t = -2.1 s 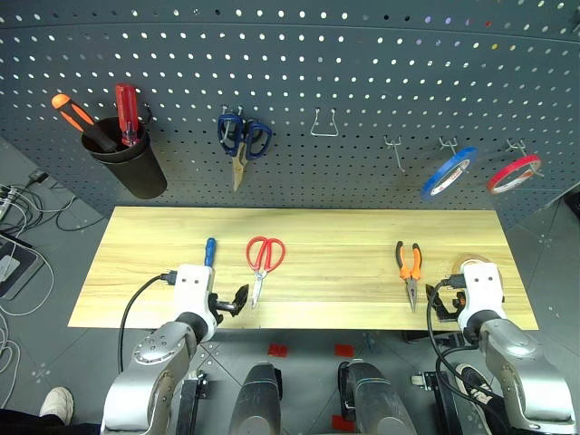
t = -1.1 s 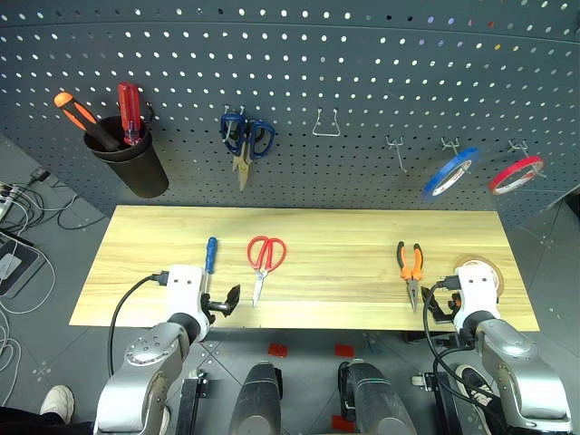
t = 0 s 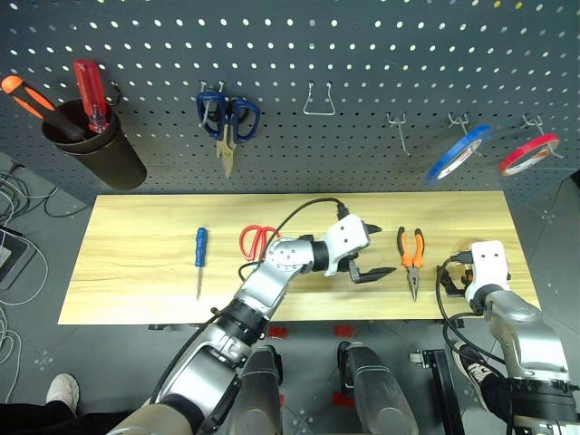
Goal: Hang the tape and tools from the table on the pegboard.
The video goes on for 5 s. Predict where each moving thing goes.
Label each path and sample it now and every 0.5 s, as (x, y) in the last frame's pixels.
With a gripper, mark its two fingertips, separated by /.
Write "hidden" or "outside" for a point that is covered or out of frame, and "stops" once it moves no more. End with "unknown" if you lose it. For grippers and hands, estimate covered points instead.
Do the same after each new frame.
yellow tape roll: (479, 262) (480, 260) (480, 260) (476, 258) (450, 231) (419, 189) (406, 173) (400, 168) (400, 164) (400, 161) (399, 153)
left gripper: (382, 229)/(397, 268) (403, 228)/(411, 273) (401, 227)/(409, 271) (379, 224)/(396, 264) (344, 215)/(373, 248) (338, 203)/(371, 234) (353, 191)/(385, 223) (349, 186)/(380, 217) (336, 207)/(365, 239) (322, 236)/(346, 270) (318, 238)/(343, 271)
right gripper: (439, 267)/(489, 267) (441, 264)/(488, 265) (457, 266)/(469, 266) (447, 267)/(457, 265) (417, 250)/(427, 244) (387, 217)/(397, 209) (377, 201)/(387, 193) (372, 214)/(395, 191) (381, 235)/(416, 211) (395, 249)/(435, 238) (400, 244)/(436, 241)

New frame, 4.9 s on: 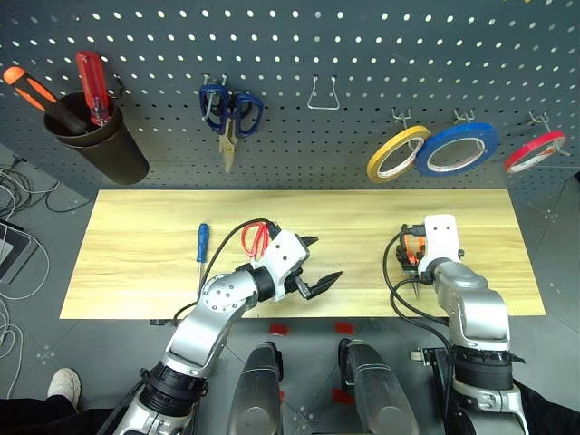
orange-handled pliers: (414, 258) (416, 255) (415, 258) (372, 222) (341, 151) (343, 79) (348, 38) (343, 38) (343, 36) (337, 27) (333, 36)
left gripper: (318, 238)/(343, 271) (317, 237)/(343, 270) (318, 233)/(343, 266) (305, 236)/(334, 262) (289, 213)/(325, 232) (282, 162)/(323, 178) (280, 139)/(323, 156) (282, 139)/(324, 155) (282, 139)/(325, 155) (283, 140)/(326, 156) (286, 140)/(329, 157)
right gripper: (400, 245)/(437, 241) (401, 243)/(430, 241) (401, 241)/(428, 239) (354, 214)/(384, 200) (319, 145)/(356, 123) (319, 64)/(363, 47) (321, 19)/(371, 2) (315, 18)/(369, 2) (314, 16)/(369, 1) (305, 7)/(367, 0) (302, 16)/(359, 0)

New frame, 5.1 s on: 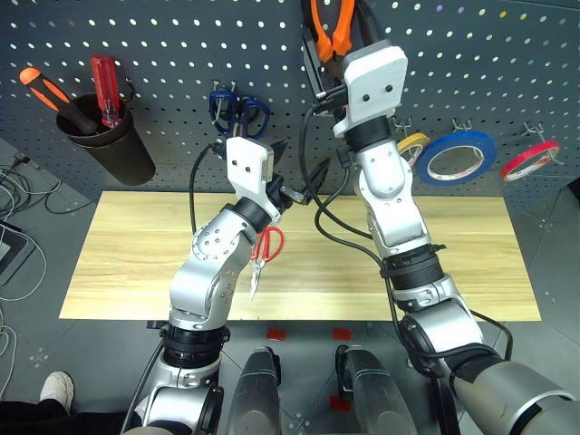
yellow tape roll: (402, 160) (402, 160) (403, 160) (403, 160) (402, 160) (404, 156) (410, 149) (414, 144) (412, 150) (409, 158) (405, 167)
orange-handled pliers: (332, 38) (326, 71) (341, 93) (342, 94) (341, 95) (342, 89) (347, 78) (350, 70) (349, 79) (347, 91) (346, 103)
red-handled scissors: (263, 256) (263, 256) (263, 256) (264, 255) (265, 255) (264, 251) (264, 245) (265, 242) (263, 221) (262, 194) (256, 160)
blue-handled screwdriver: hidden hidden hidden hidden (207, 255) (206, 252) (205, 246) (205, 243) hidden hidden hidden
left gripper: (287, 140)/(330, 158) (285, 140)/(327, 157) (281, 136)/(324, 155) (269, 171)/(310, 187) (247, 212)/(290, 223) (226, 244)/(272, 251) (230, 257)/(267, 262) (243, 257)/(265, 259) (250, 235)/(259, 238) (246, 210)/(254, 213) (238, 179)/(247, 182)
right gripper: (302, 18)/(358, 0) (295, 34)/(357, 9) (303, 45)/(366, 21) (323, 111)/(379, 79) (334, 209)/(371, 168) (323, 288)/(339, 239) (313, 284)/(328, 235) (309, 275)/(327, 227) (319, 251)/(344, 205) (331, 222)/(365, 177) (341, 196)/(382, 150)

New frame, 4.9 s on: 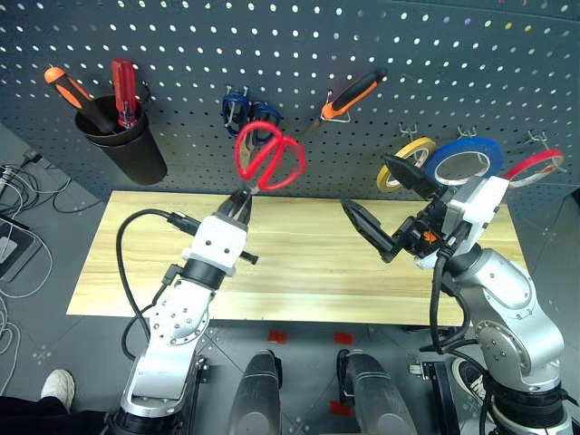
yellow tape roll: (406, 164) (405, 169) (404, 171) (403, 174) (406, 168) (415, 152) (418, 147) (420, 145) (419, 149) (422, 158) (422, 161)
orange-handled pliers: (346, 101) (346, 106) (346, 110) (346, 113) (348, 104) (353, 80) (354, 72) (355, 69) (356, 74) (364, 87) (366, 91)
red-handled scissors: (261, 172) (255, 155) (254, 148) (252, 142) (250, 136) (242, 117) (238, 111) (237, 109) (241, 113) (254, 118) (258, 120)
blue-handled screwdriver: hidden hidden hidden hidden (213, 255) (208, 246) (206, 242) (208, 242) (220, 208) (160, 85) (131, 34)
left gripper: (243, 189)/(251, 193) (230, 184)/(250, 190) (219, 191)/(254, 200) (208, 198)/(257, 209) (173, 240)/(226, 245) (179, 239)/(223, 239) (192, 242)/(216, 242) (202, 239)/(210, 240) (214, 206)/(223, 208) (152, 78)/(170, 79) (122, 17)/(143, 19)
right gripper: (341, 199)/(382, 155) (341, 198)/(382, 150) (341, 201)/(381, 150) (342, 204)/(381, 150) (305, 237)/(334, 192) (278, 234)/(305, 190) (280, 237)/(306, 195) (282, 238)/(307, 198) (295, 218)/(328, 184) (300, 183)/(339, 150) (297, 151)/(341, 119)

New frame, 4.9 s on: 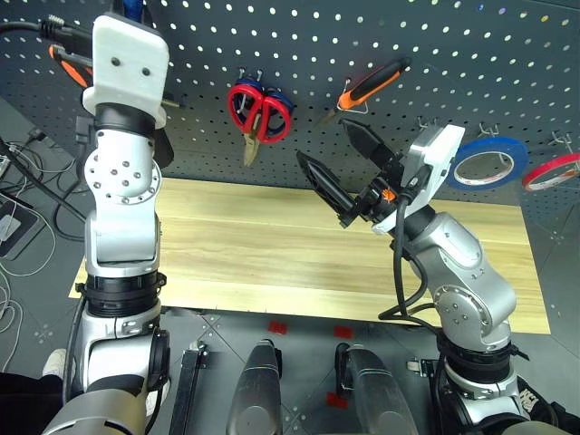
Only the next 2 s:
yellow tape roll: (422, 160) (420, 164) (417, 168) (415, 172) (413, 175)
orange-handled pliers: (366, 90) (364, 95) (362, 102) (361, 108) (360, 111)
red-handled scissors: (257, 120) (260, 122) (263, 129) (265, 135) (266, 139)
blue-handled screwdriver: (132, 25) (124, 70) (147, 116) (155, 118) (160, 120)
left gripper: (122, 4)/(143, 5) (121, 71)/(140, 73) (91, 89)/(161, 96) (143, 121)/(211, 128) (192, 163)/(252, 174)
right gripper: (297, 150)/(342, 119) (297, 152)/(341, 121) (298, 158)/(342, 125) (334, 188)/(377, 158) (363, 222)/(404, 198)

